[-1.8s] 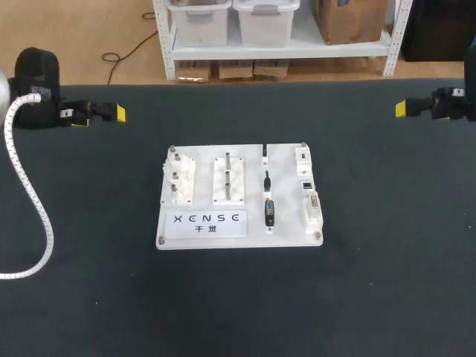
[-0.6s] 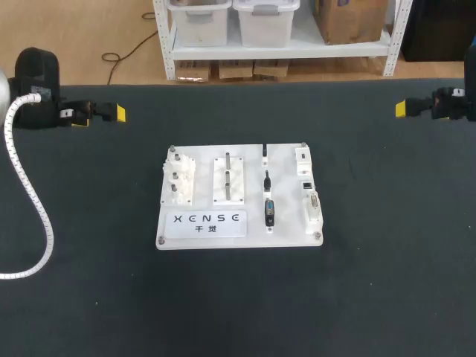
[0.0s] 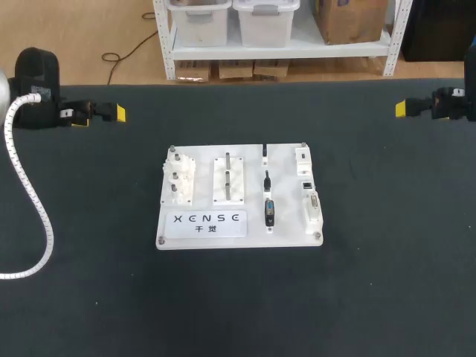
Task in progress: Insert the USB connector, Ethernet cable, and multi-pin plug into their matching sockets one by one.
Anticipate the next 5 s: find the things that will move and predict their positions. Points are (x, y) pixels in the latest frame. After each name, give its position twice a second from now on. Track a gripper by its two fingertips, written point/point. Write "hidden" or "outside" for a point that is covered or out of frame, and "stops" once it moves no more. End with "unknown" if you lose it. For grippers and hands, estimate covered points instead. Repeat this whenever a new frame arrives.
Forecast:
robot's left gripper: (87, 122)/(122, 118) (87, 124)/(121, 119) (110, 86)/(136, 95) (166, 99)/(174, 121) (176, 126)/(167, 158) (189, 117)/(185, 146) (211, 124)/(214, 156) (228, 127)/(230, 160) (235, 132)/(234, 165) stops

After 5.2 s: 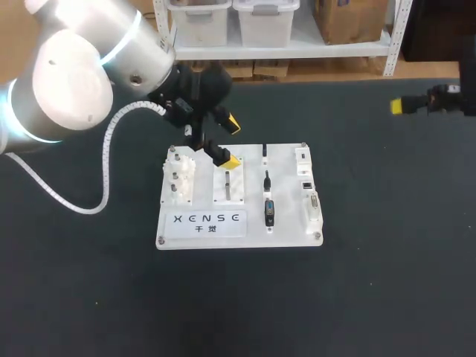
robot's right gripper: (395, 109)/(429, 107) (315, 111)/(342, 93) (270, 135)/(300, 120) (260, 145)/(300, 140) (257, 144)/(298, 148) (254, 142)/(295, 147) (255, 143)/(296, 148) (254, 144)/(296, 148) (259, 149)/(290, 152) (262, 153)/(276, 154) (263, 153)/(271, 153)

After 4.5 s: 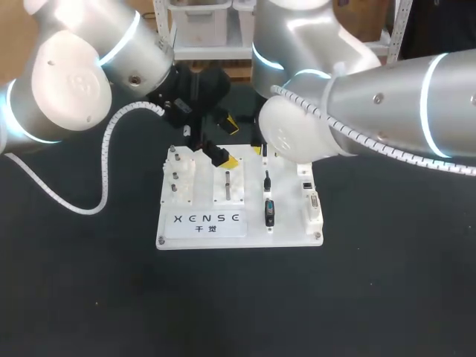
small black USB connector: (265, 150) (265, 150) (265, 149) (266, 147) (269, 140) (279, 140) (293, 144) (308, 147) stops
robot's right gripper: (262, 153)/(276, 154) (263, 153)/(271, 153) (265, 152)/(269, 152) (265, 149)/(269, 149) (266, 142)/(270, 143) (279, 132)/(283, 133) (304, 141)/(308, 142) (306, 148)/(311, 148) (306, 150)/(310, 150) stops

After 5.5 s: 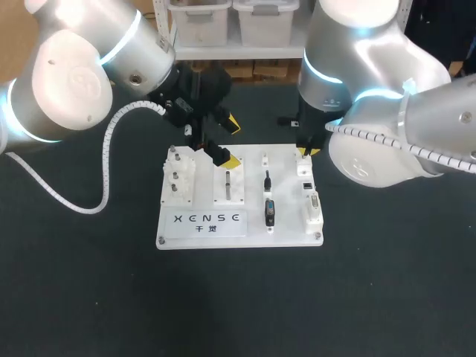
robot's right gripper: (307, 153)/(311, 153) (305, 155)/(309, 155) (303, 156)/(308, 156) (283, 134)/(311, 137) (261, 155)/(305, 162) (256, 175)/(300, 179) (266, 188)/(287, 189) (266, 187)/(286, 188) (260, 186)/(281, 187) (260, 181)/(278, 182) (265, 181)/(272, 181)

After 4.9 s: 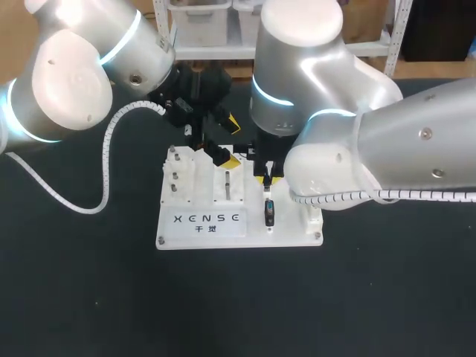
black Ethernet plug: (267, 178) (266, 170) (299, 168) (312, 170) (311, 172) (310, 172) (309, 173) (309, 173) (310, 176) stops
robot's right gripper: (265, 181)/(272, 182) (264, 174)/(271, 174) (301, 167)/(308, 167) (308, 173)/(315, 174) (307, 176)/(314, 176) (308, 175)/(314, 175) (307, 177)/(313, 177) (307, 175)/(314, 175) (307, 179)/(314, 178) (307, 181)/(314, 180) (293, 162)/(320, 162)

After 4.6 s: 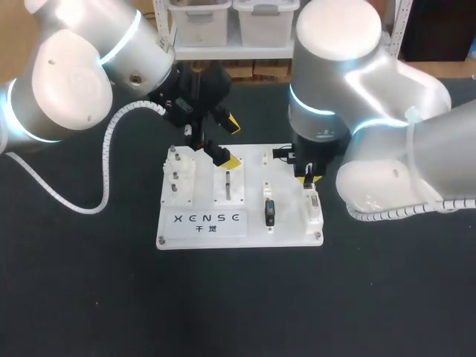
black multi-pin plug with blue insert: (269, 213) (269, 213) (269, 213) (269, 213) (269, 213) (269, 212) (270, 211) (275, 199) (299, 189) (315, 192) (315, 193)
robot's right gripper: (306, 180)/(313, 180) (287, 159)/(320, 159) (260, 181)/(307, 179) (254, 205)/(300, 202) (257, 213)/(290, 212) (263, 215)/(279, 214) (267, 212)/(275, 212) (268, 201)/(276, 200) (296, 188)/(305, 187) (312, 193)/(321, 192) (312, 195)/(321, 194)

